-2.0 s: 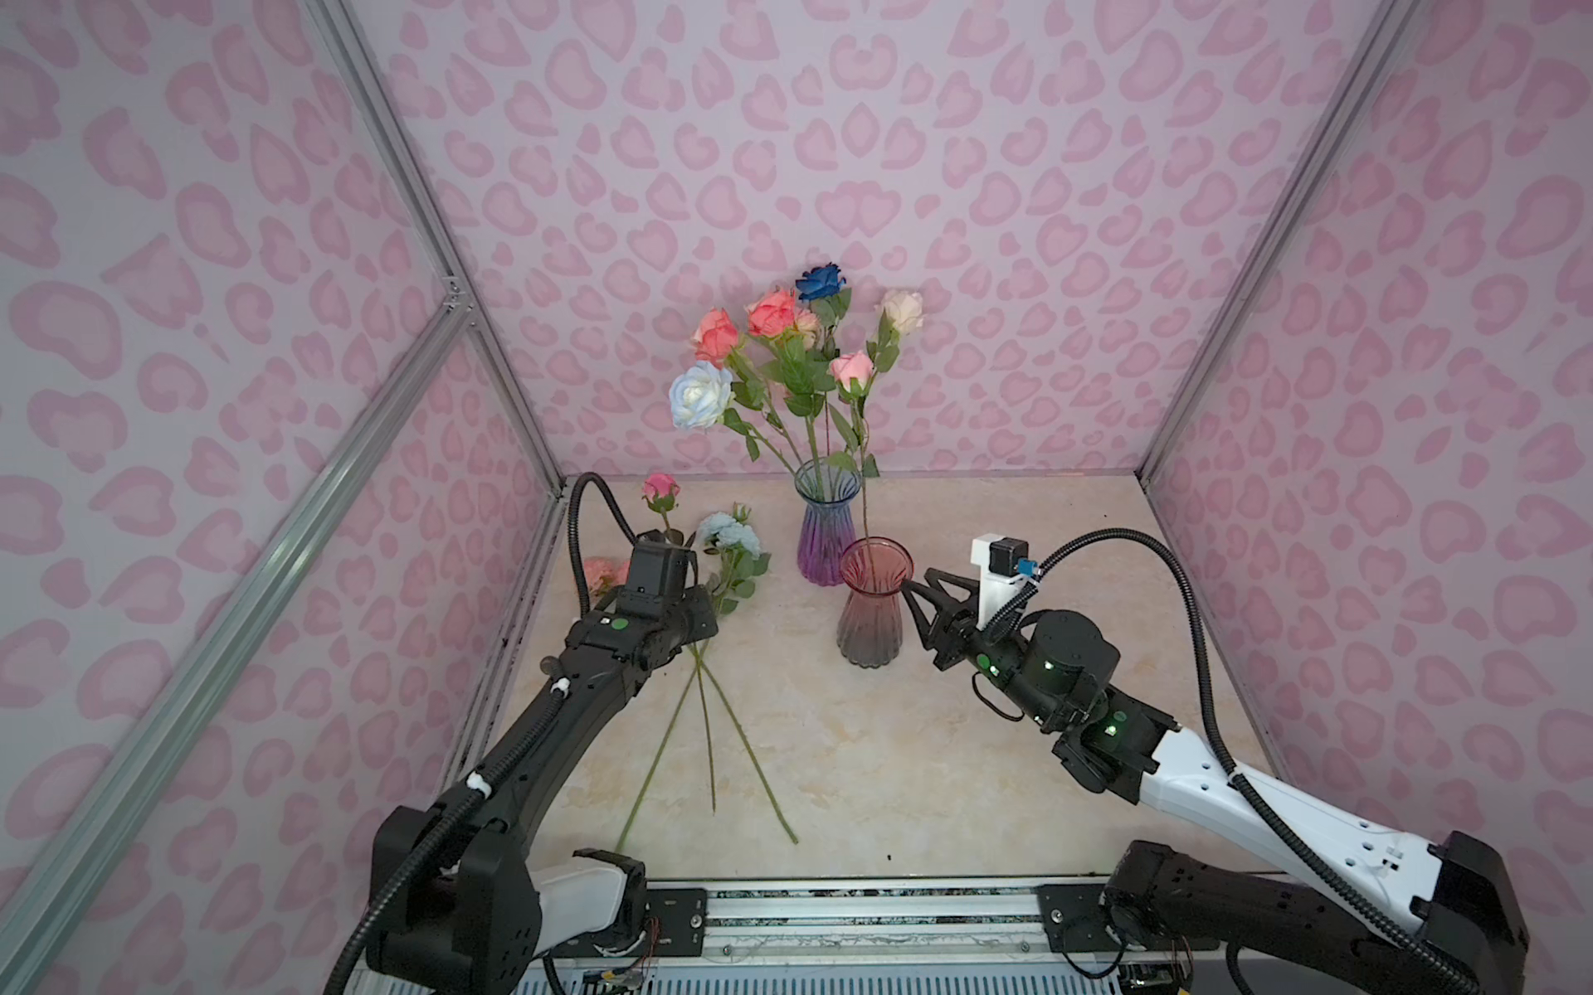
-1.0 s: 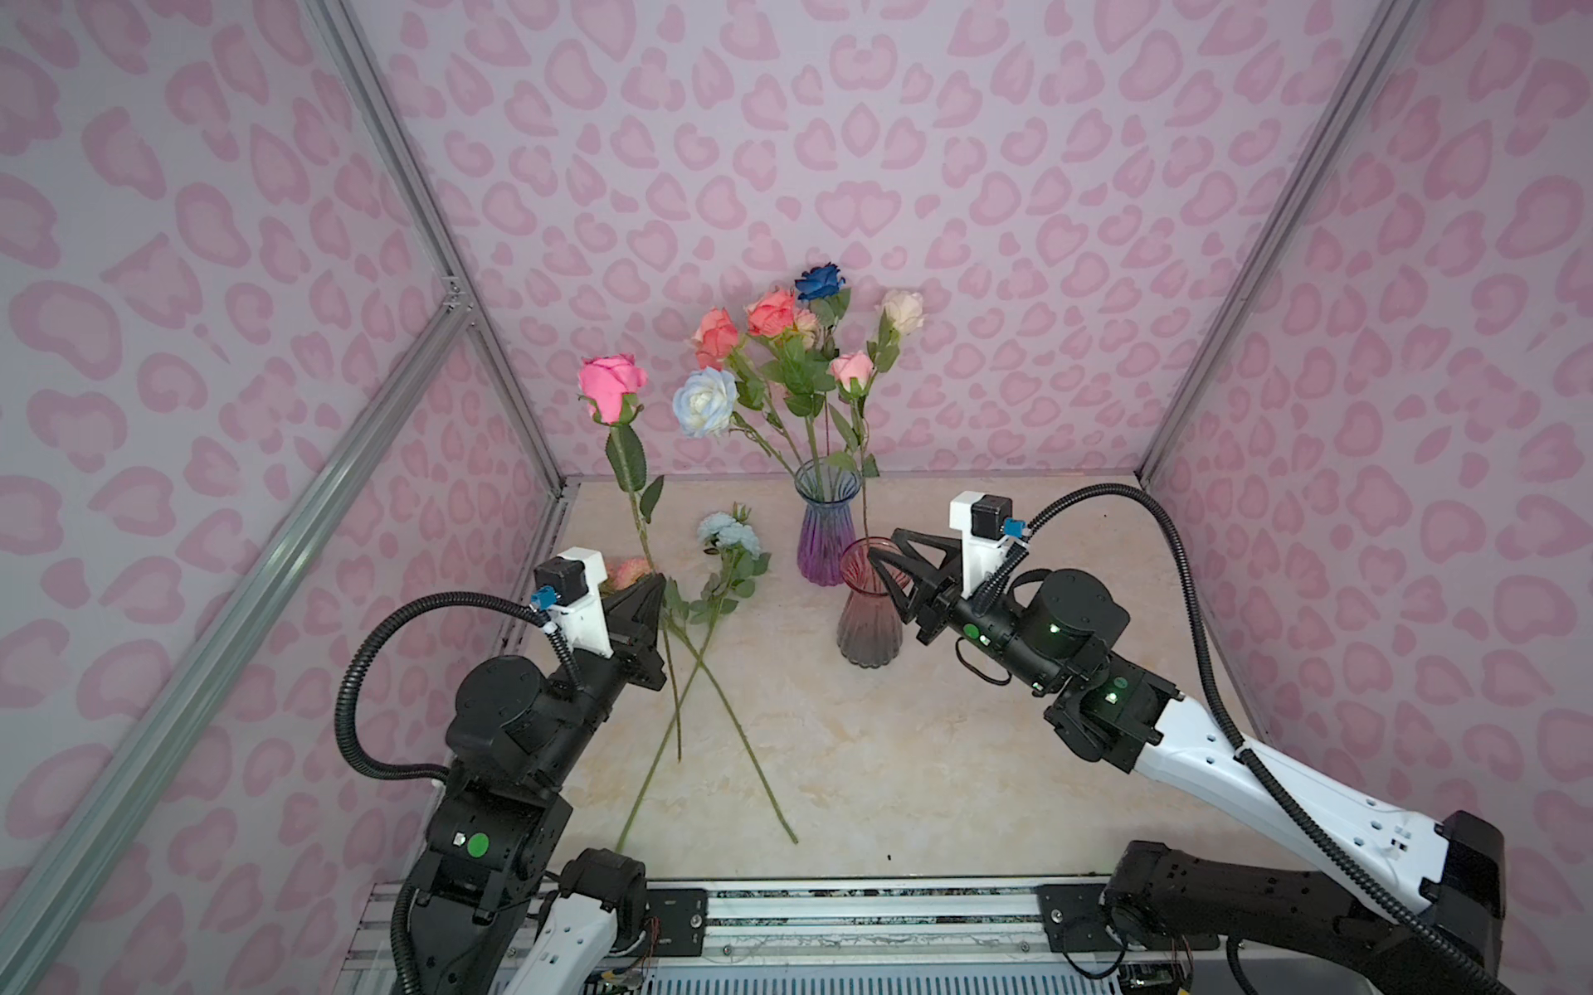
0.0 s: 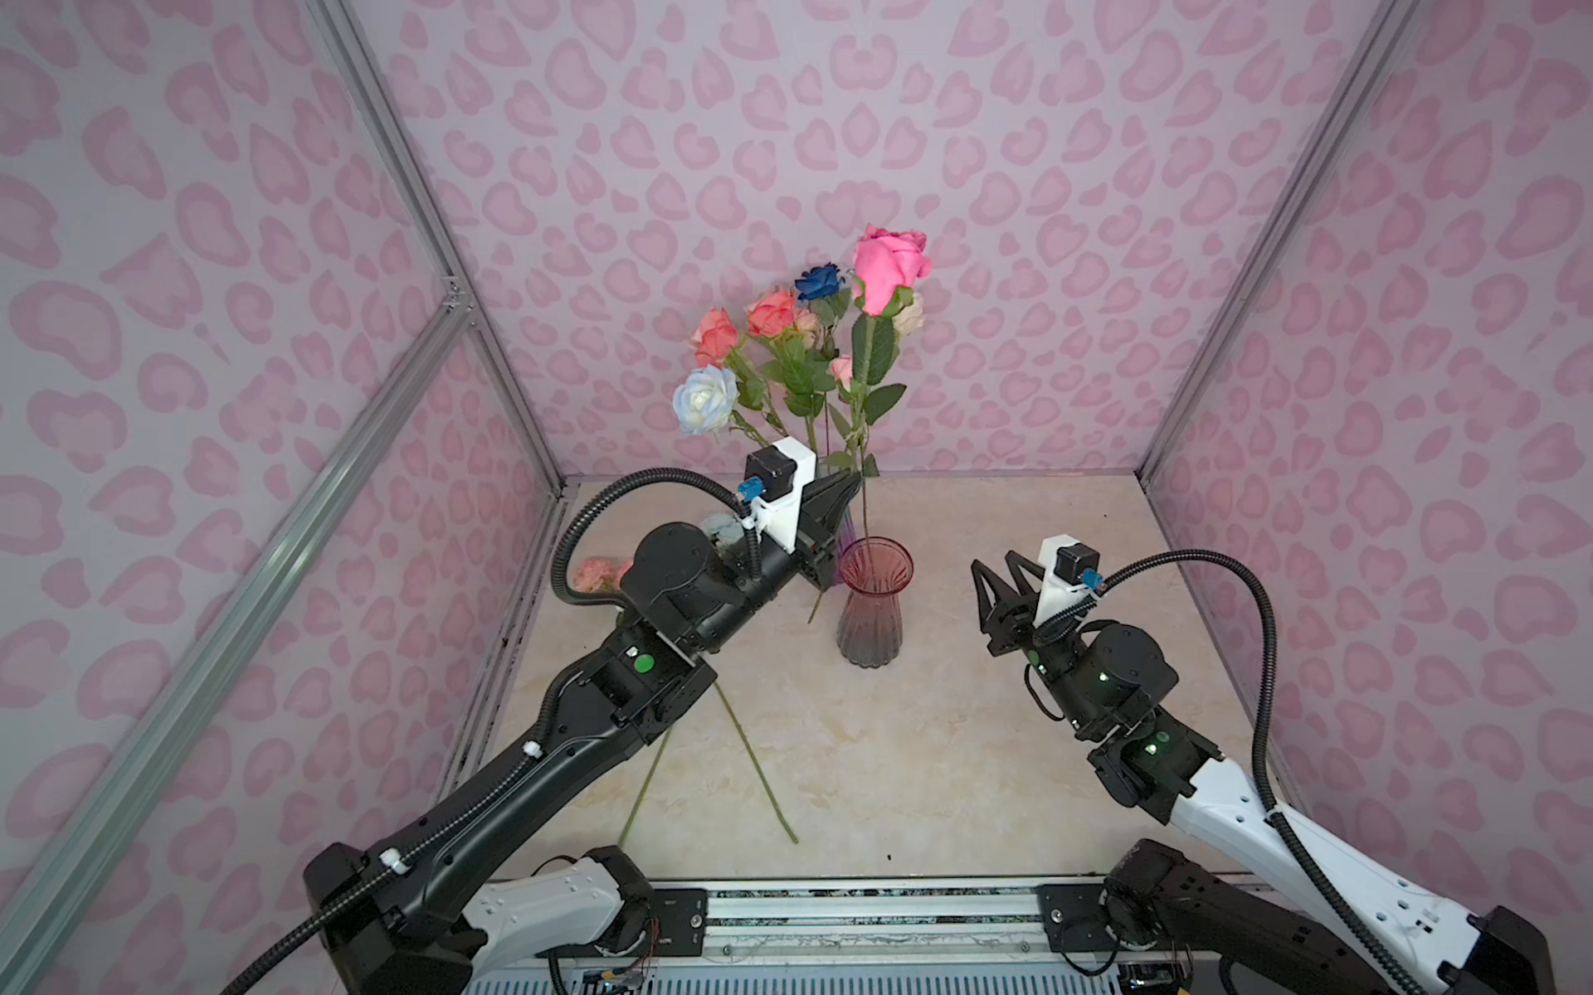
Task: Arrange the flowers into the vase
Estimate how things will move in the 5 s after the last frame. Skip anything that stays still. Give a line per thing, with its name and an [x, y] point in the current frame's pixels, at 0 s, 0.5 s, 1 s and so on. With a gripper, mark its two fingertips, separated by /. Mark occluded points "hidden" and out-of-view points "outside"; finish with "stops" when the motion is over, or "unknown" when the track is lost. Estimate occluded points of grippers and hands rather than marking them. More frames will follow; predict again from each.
bright pink rose: [869, 391] [914, 349] [909, 406] [903, 443] [899, 468] stops
robot's left gripper: [856, 474]/[860, 476] [911, 420]/[915, 422] [901, 471]/[904, 473] [890, 510]/[895, 512] [873, 521]/[891, 529] [819, 534]/[835, 541] [646, 622]/[659, 616] [716, 599]/[727, 597] [707, 627]/[724, 626] [700, 636]/[718, 633] [710, 631]/[712, 631]

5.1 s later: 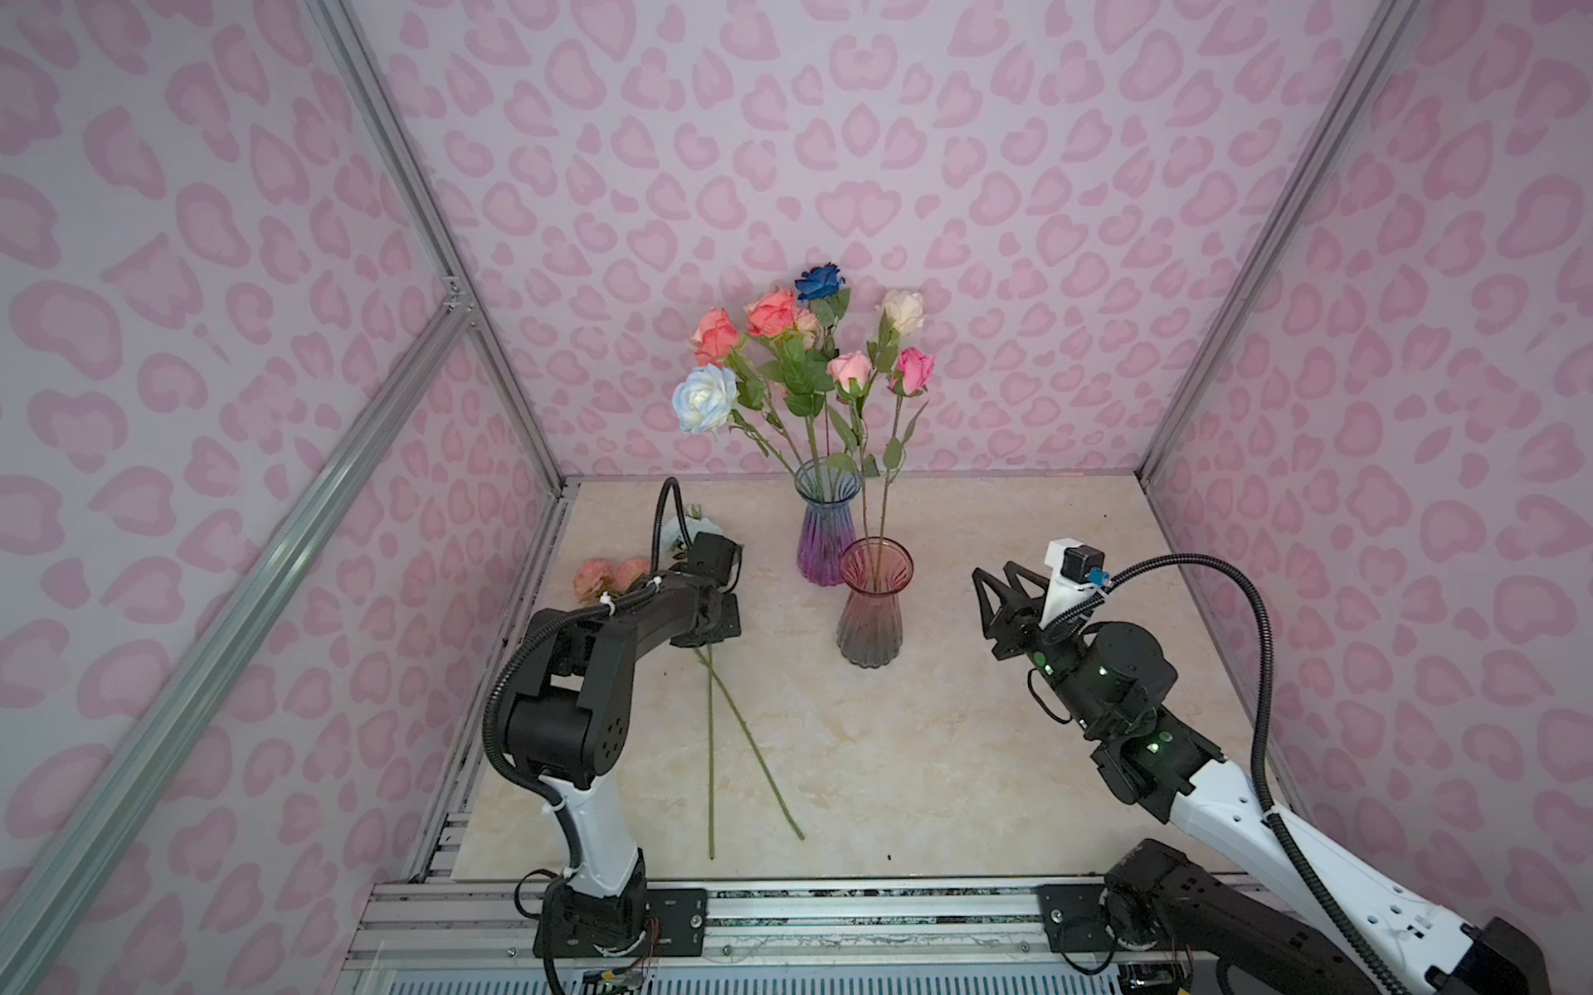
light blue peony stem: [704, 647] [704, 609] [630, 572] [576, 435] [633, 366] [773, 274] [820, 263] [875, 347] [906, 416] [943, 423] [947, 426]
robot's left gripper: [709, 628]/[713, 628] [708, 580]/[711, 580] [638, 574]/[642, 573] [610, 502]/[615, 501] [675, 479]/[680, 481] [798, 386]/[803, 388] [865, 361]/[870, 363] [888, 442]/[892, 444] [888, 488]/[902, 495] [878, 507]/[894, 515] [816, 548]/[833, 555]
robot's right gripper: [977, 571]/[1005, 566] [980, 570]/[1009, 565] [969, 573]/[996, 567] [935, 571]/[961, 562] [957, 575]/[985, 567] [966, 567]/[997, 562] [975, 567]/[1006, 563] [973, 577]/[1003, 572] [972, 578]/[1002, 573] [975, 579]/[1004, 574] [957, 582]/[986, 575]

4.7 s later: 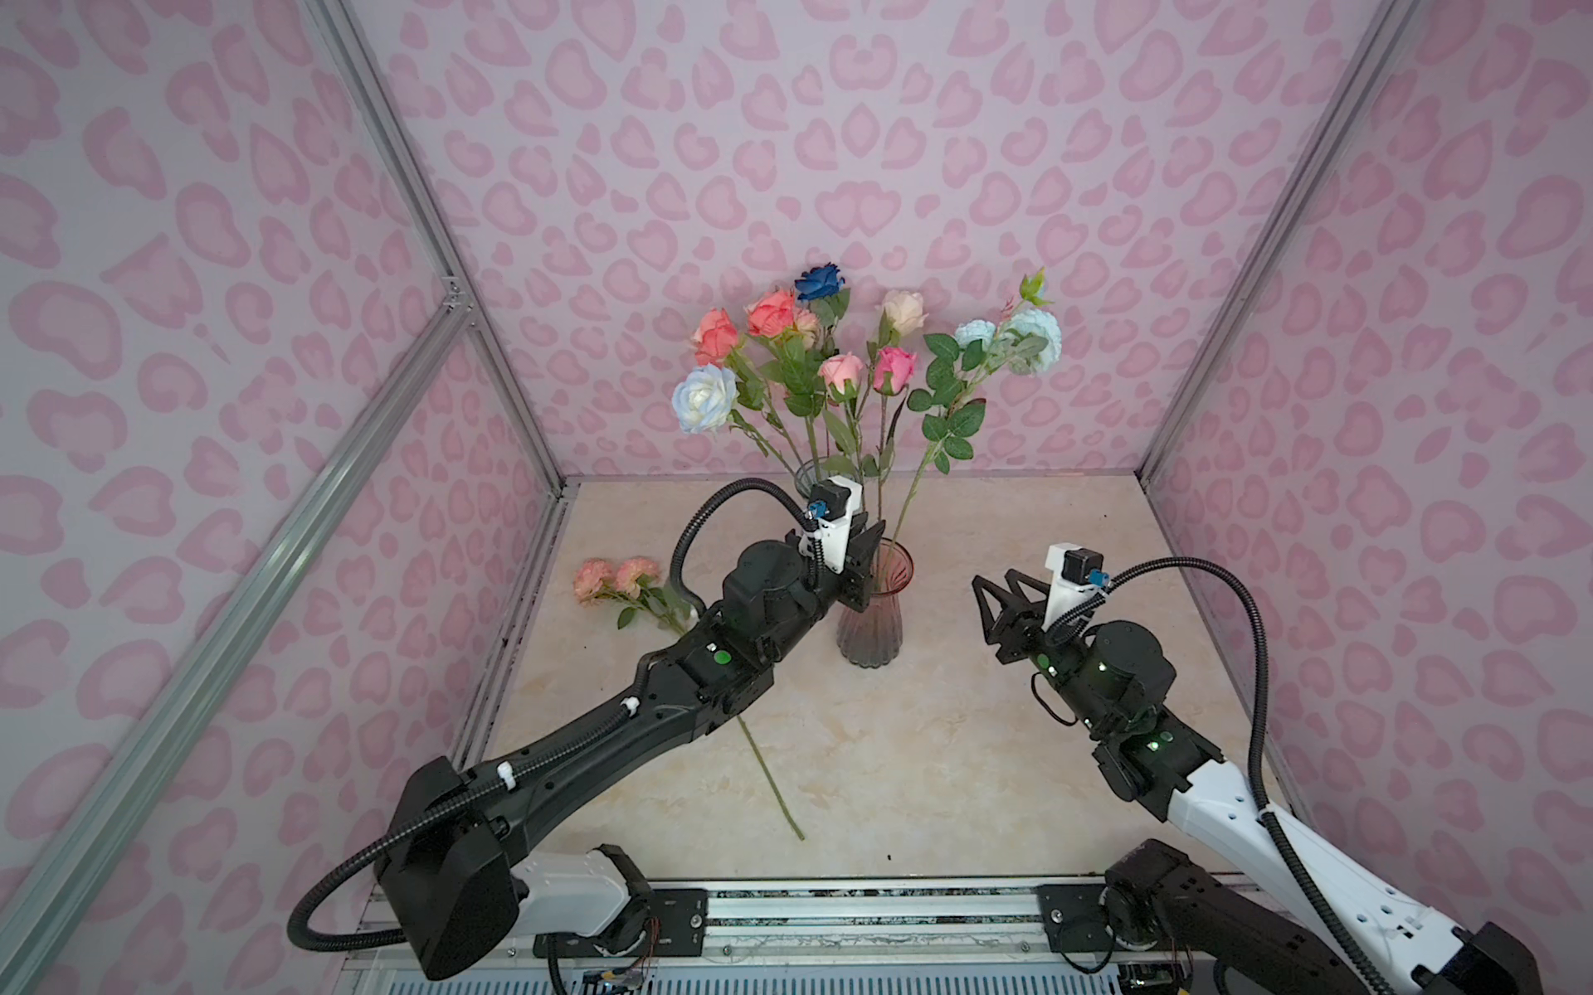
peach peony stem: [689, 654] [689, 654] [689, 654] [689, 654] [689, 654] [687, 652] [684, 649] [681, 646] [643, 571] [561, 453] [650, 313]
robot's left gripper: [870, 516]/[886, 524] [768, 582]/[785, 586] [668, 621]/[682, 613] [658, 620]/[669, 610] [641, 608]/[651, 599] [658, 625]/[665, 617] [671, 626]/[681, 617] [673, 625]/[676, 622] [645, 546]/[647, 544] [613, 488]/[617, 488] [709, 395]/[713, 396]
robot's right gripper: [976, 579]/[1006, 574] [931, 589]/[959, 578] [882, 603]/[909, 586] [886, 622]/[915, 603] [900, 624]/[930, 607] [901, 624]/[932, 608] [897, 623]/[927, 607] [907, 616]/[937, 601] [916, 606]/[947, 591] [867, 626]/[893, 600] [919, 595]/[952, 577]

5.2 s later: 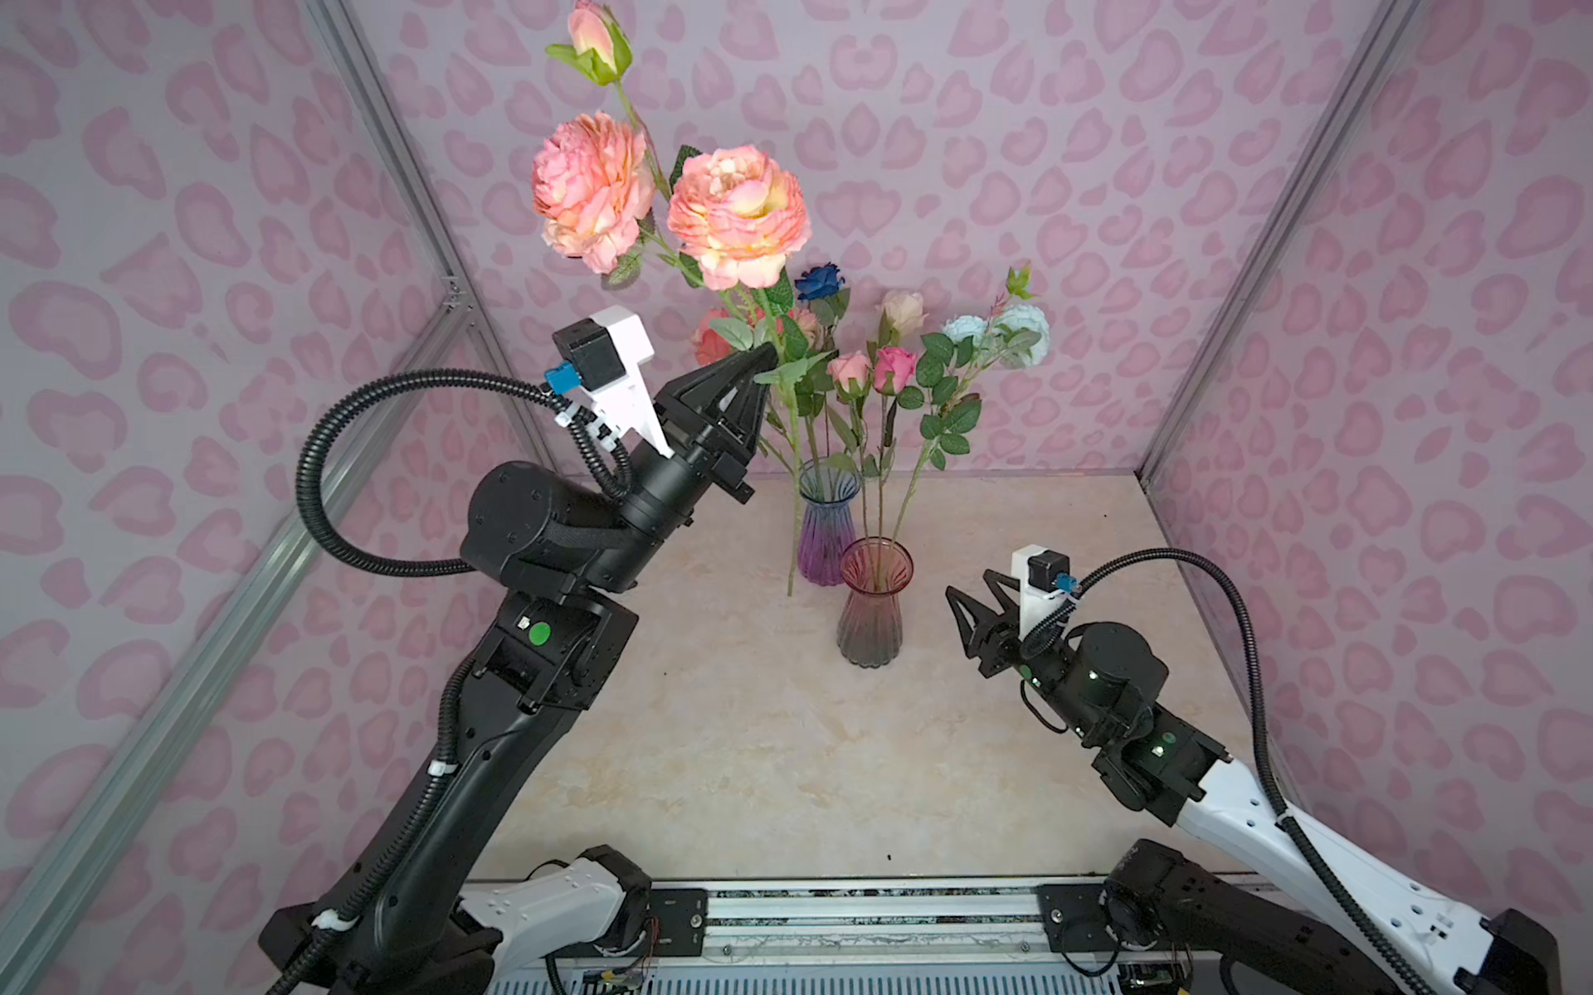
peach peony stem: [702, 254] [804, 243] [849, 322] [869, 418] [858, 418] [848, 418] stops
robot's left gripper: [771, 348]/[775, 350] [852, 306]/[856, 307] [882, 376]/[886, 378] [884, 441]/[906, 448] [836, 451]/[891, 464] [789, 468]/[860, 493] [761, 508]/[833, 538] [698, 563]/[773, 585] [677, 580]/[753, 597] stops
robot's right gripper: [948, 590]/[983, 575] [972, 585]/[1007, 575] [977, 585]/[1012, 576] [974, 587]/[1008, 578] [972, 586]/[1006, 577] [967, 583]/[1001, 574] [928, 599]/[972, 580] [872, 637]/[927, 602] [859, 613]/[917, 591] [852, 605]/[912, 588] [856, 600]/[916, 587]

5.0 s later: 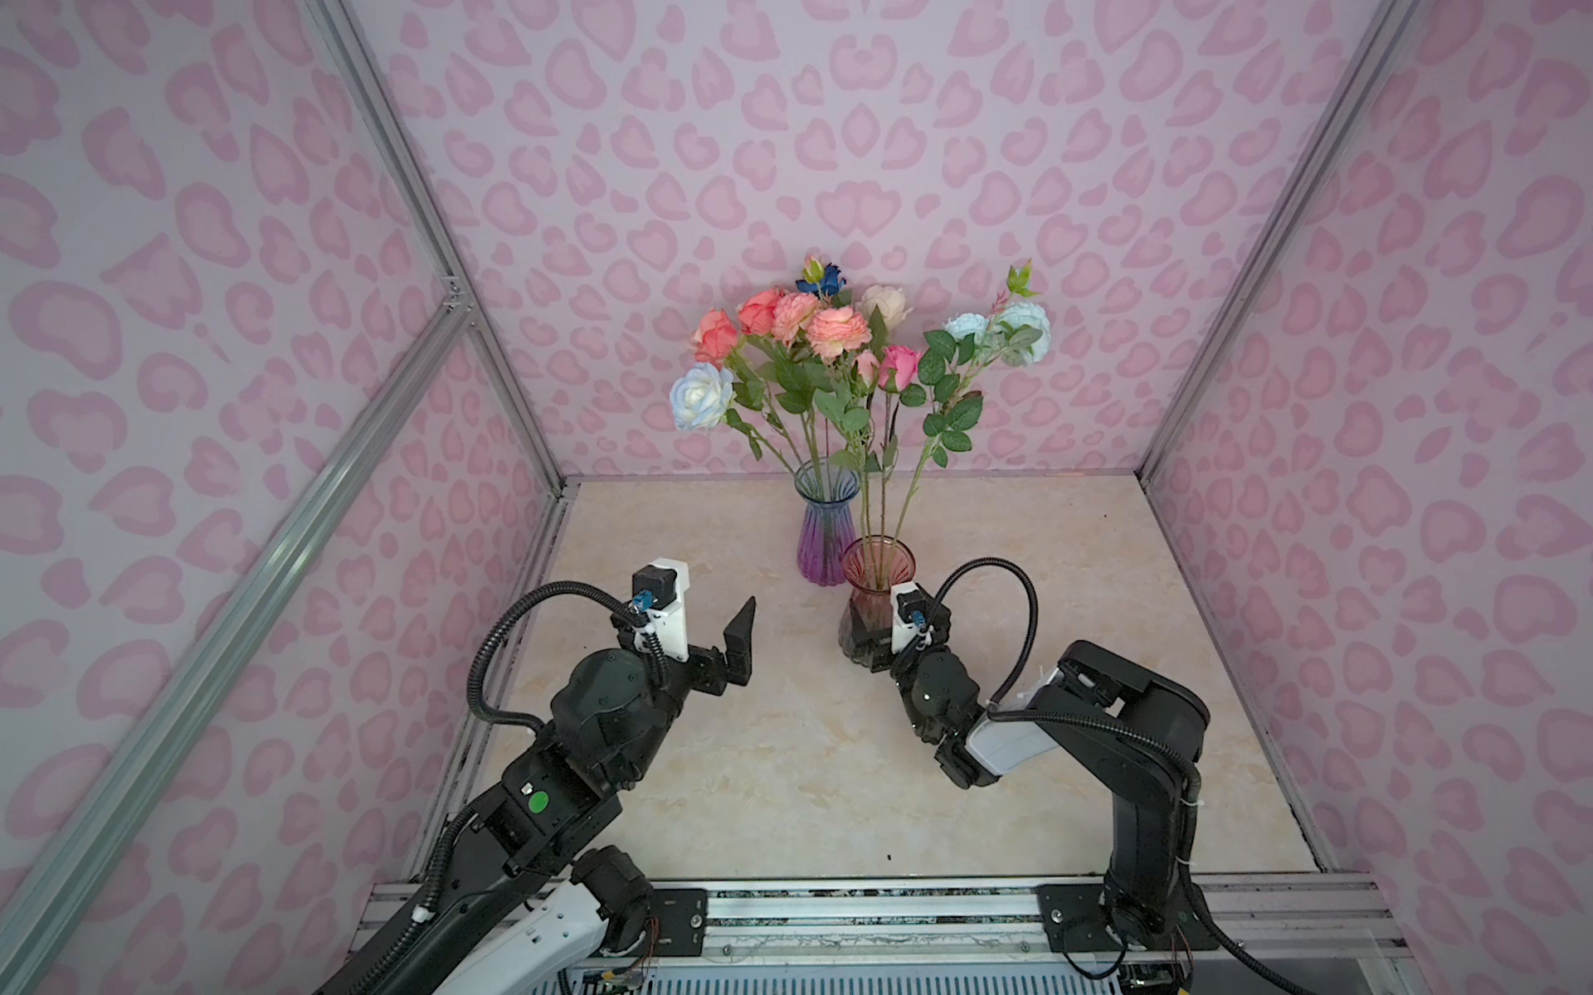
bright pink rose: [886, 475] [899, 465] [906, 458] stops
light blue peony stem: [946, 425] [953, 413] [956, 400] stops
red glass vase: [874, 599] [889, 592] [904, 582] [911, 577] stops
robot's left gripper: [677, 583]/[752, 600] [678, 584]/[753, 601] [678, 584]/[753, 601] [677, 584]/[753, 601] [678, 584]/[754, 601] [676, 580]/[752, 597] [649, 573]/[729, 585] [658, 577]/[732, 582] [600, 627]/[666, 619] [615, 619]/[675, 614] [620, 610]/[679, 608]
robot's right gripper: [856, 600]/[916, 587] [871, 595]/[930, 585] [887, 589]/[945, 585] [896, 586]/[954, 586] [907, 580]/[966, 585] [905, 578]/[966, 581] [921, 595]/[987, 595] [1009, 557]/[1089, 558] [1039, 590]/[1107, 587] [1035, 619]/[1097, 617] [1045, 600]/[1108, 602]

